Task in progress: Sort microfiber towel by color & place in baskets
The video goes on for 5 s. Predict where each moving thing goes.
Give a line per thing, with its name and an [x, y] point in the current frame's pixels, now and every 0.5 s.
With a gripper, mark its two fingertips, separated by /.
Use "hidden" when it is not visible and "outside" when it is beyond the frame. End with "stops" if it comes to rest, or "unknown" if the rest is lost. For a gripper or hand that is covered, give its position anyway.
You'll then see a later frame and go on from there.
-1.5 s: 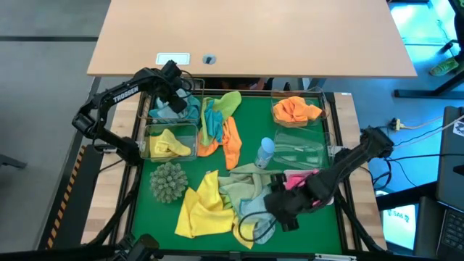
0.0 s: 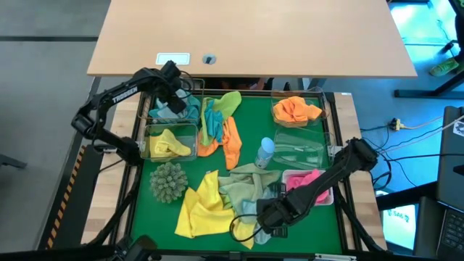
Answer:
light blue towel: [257, 215] [258, 193] [259, 171] [257, 153] [253, 151] [252, 149] [243, 144] [240, 144] [236, 140] [228, 130] [215, 115]
robot's left gripper: [171, 101]/[176, 105] [173, 99]/[177, 104] [189, 104]/[189, 110] [208, 116]/[206, 124] [226, 124]/[224, 133] [227, 127]/[225, 136] [234, 124]/[233, 134] [235, 126]/[233, 136] [234, 130]/[234, 131] [233, 124]/[233, 124] [213, 91]/[213, 91]
robot's right gripper: [272, 211]/[272, 211] [269, 189]/[269, 188] [265, 153]/[265, 153] [258, 127]/[258, 127] [249, 124]/[249, 123] [248, 123]/[248, 122] [237, 122]/[237, 122] [235, 124]/[235, 124] [234, 124]/[234, 123] [235, 122]/[236, 116] [248, 116]/[251, 103]

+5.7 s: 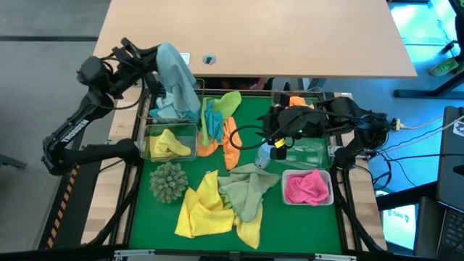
light blue towel: [177, 80] [177, 92] [181, 101] stops
sage green towel: [246, 188] [246, 188] [246, 188] [246, 188] [246, 188] [246, 188] [246, 189] [245, 190] [246, 181] [274, 154] [283, 149]
robot's left gripper: [164, 45]/[164, 45] [175, 64]/[175, 64] [186, 91]/[186, 91] [187, 101]/[188, 102] [185, 102]/[188, 105] [185, 102]/[188, 105] [185, 102]/[188, 105] [179, 95]/[183, 98] [176, 91]/[179, 95] [185, 97]/[188, 101] [190, 101]/[192, 106]
robot's right gripper: [257, 132]/[258, 119] [254, 141]/[254, 129] [254, 165]/[252, 154] [259, 183]/[257, 172] [263, 194]/[260, 184] [263, 198]/[260, 189] [260, 194]/[260, 193] [258, 191]/[258, 191] [268, 163]/[268, 163] [290, 132]/[290, 132] [324, 107]/[324, 107]

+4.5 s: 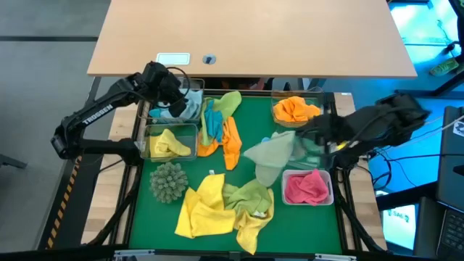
sage green towel: [274, 154] [283, 149] [291, 144] [297, 141] [296, 148] stops
robot's left gripper: [185, 97]/[188, 101] [190, 101]/[192, 106] [190, 101]/[192, 106] [190, 101]/[192, 106] [190, 101]/[192, 106] [190, 101]/[192, 106] [190, 101]/[192, 106] [192, 104]/[194, 109] [199, 113]/[200, 118] [203, 120]/[204, 126] [208, 133]/[207, 140]
robot's right gripper: [290, 132]/[290, 132] [324, 107]/[324, 107] [332, 96]/[332, 96] [314, 121]/[314, 121] [311, 141]/[311, 141] [314, 140]/[314, 140] [325, 154]/[325, 154] [326, 153]/[326, 153] [323, 158]/[327, 152] [312, 156]/[317, 149] [291, 172]/[294, 166]

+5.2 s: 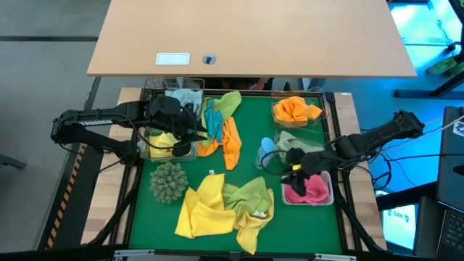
lime green towel: [247, 198] [247, 198] [247, 198] [247, 198] [248, 198] [268, 179] [293, 151] [308, 127] [307, 134] [301, 150] [298, 152]
robot's right gripper: [280, 182]/[281, 175] [272, 201]/[273, 194] [264, 207]/[264, 199] [265, 205]/[265, 205] [269, 198]/[269, 198] [285, 159]/[285, 159] [311, 121]/[311, 121] [337, 89]/[337, 89] [325, 112]/[325, 111] [315, 128]/[315, 128] [305, 149]/[305, 149]

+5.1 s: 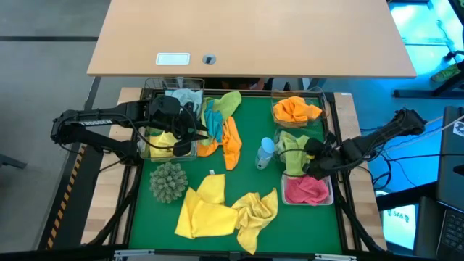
robot's left gripper: [208, 131]/[208, 138] [208, 131]/[208, 138] [208, 131]/[208, 138] [208, 131]/[208, 138] [208, 131]/[208, 138] [208, 131]/[208, 138] [208, 131]/[208, 138] [209, 135]/[208, 141] [210, 164]/[208, 171] [211, 190]/[208, 197] [212, 196]/[210, 202]
robot's right gripper: [305, 150]/[305, 150] [303, 148]/[303, 148] [305, 145]/[305, 145] [306, 144]/[307, 144] [306, 148]/[311, 144] [301, 135]/[307, 131] [287, 150]/[292, 145] [296, 153]/[301, 150] [296, 149]/[301, 145] [299, 141]/[305, 137] [298, 143]/[303, 138]

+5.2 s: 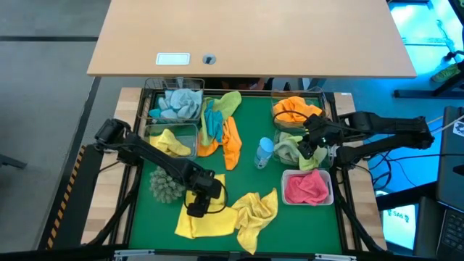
yellow towel with tag: [204, 210] [205, 210] [207, 210] [210, 199] [213, 171] [203, 137] [175, 113] [162, 121] [172, 135] [174, 140] [173, 142]
robot's left gripper: [211, 197]/[209, 203] [215, 195]/[213, 201] [216, 195]/[215, 199] [224, 191]/[224, 191] [224, 163]/[224, 163] [196, 116]/[196, 116] [153, 92]/[153, 92] [154, 103]/[154, 103] [167, 124]/[167, 124] [174, 136]/[174, 136] [180, 138]/[180, 138]
robot's right gripper: [298, 143]/[303, 138] [298, 143]/[303, 138] [297, 143]/[302, 138] [293, 148]/[297, 143] [292, 149]/[296, 144] [291, 148]/[294, 143] [291, 148]/[294, 143] [291, 148]/[294, 143] [290, 148]/[294, 143] [286, 162]/[288, 156] [285, 189]/[285, 181]

